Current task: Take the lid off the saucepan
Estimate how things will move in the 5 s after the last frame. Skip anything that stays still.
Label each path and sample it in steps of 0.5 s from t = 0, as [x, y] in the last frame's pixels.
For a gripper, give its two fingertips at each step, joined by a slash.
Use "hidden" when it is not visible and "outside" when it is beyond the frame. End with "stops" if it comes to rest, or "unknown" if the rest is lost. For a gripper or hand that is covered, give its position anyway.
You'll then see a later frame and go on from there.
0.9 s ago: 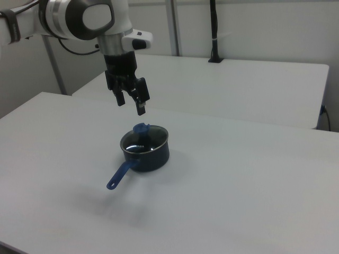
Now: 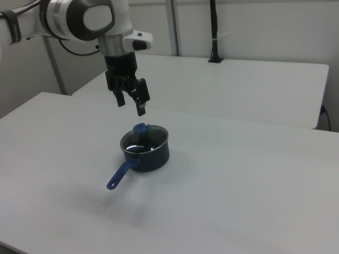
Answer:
glass lid with blue knob: [144, 139] [144, 139] [144, 139] [144, 139] [144, 139] [144, 139] [144, 139] [146, 135] [147, 131] [124, 130] [101, 129]
robot gripper: [122, 105]/[141, 114] [126, 109]/[145, 118] [130, 112]/[149, 121] [132, 117]/[149, 126] [133, 121]/[149, 130] [133, 125]/[149, 133] [136, 127]/[146, 132] [138, 123]/[150, 129] [139, 118]/[152, 125] [116, 118]/[129, 124] [93, 118]/[106, 122]

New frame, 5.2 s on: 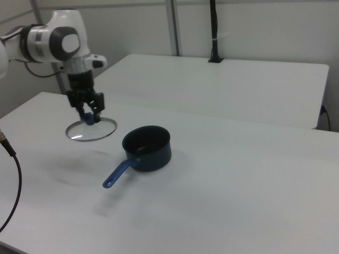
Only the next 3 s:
glass lid with blue knob: [91, 129] [68, 147] [70, 152] [73, 158] [74, 161] stops
robot gripper: [83, 117]/[97, 122] [60, 137]/[74, 140] [63, 143]/[75, 146] [65, 148]/[77, 152] [66, 150]/[78, 155] [63, 150]/[78, 154] [61, 149]/[78, 154]

